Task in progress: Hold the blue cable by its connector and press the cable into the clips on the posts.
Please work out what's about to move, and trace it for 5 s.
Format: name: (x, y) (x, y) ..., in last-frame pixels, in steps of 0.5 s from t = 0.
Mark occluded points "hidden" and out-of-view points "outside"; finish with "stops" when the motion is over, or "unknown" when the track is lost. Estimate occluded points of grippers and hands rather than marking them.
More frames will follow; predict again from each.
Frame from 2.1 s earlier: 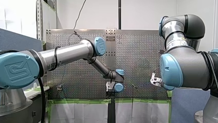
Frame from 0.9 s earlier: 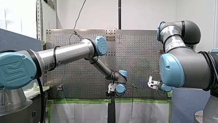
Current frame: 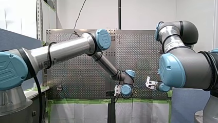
robot's left gripper: (131, 91) (136, 88) (135, 89) (135, 89) (133, 90) (133, 90) (136, 85) (141, 77) (146, 68) (136, 61) (125, 56)

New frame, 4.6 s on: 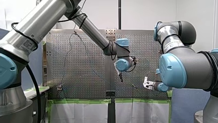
blue cable: (92, 65) (92, 65) (92, 65) (92, 65) (93, 64) (94, 62) stops
robot's left gripper: (134, 60) (121, 56) (113, 52) (109, 47) (107, 59) (101, 68) (95, 77) stops
robot's right gripper: (149, 85) (148, 86) (148, 86) (148, 86) (149, 83) (151, 75) (151, 72) (149, 71) stops

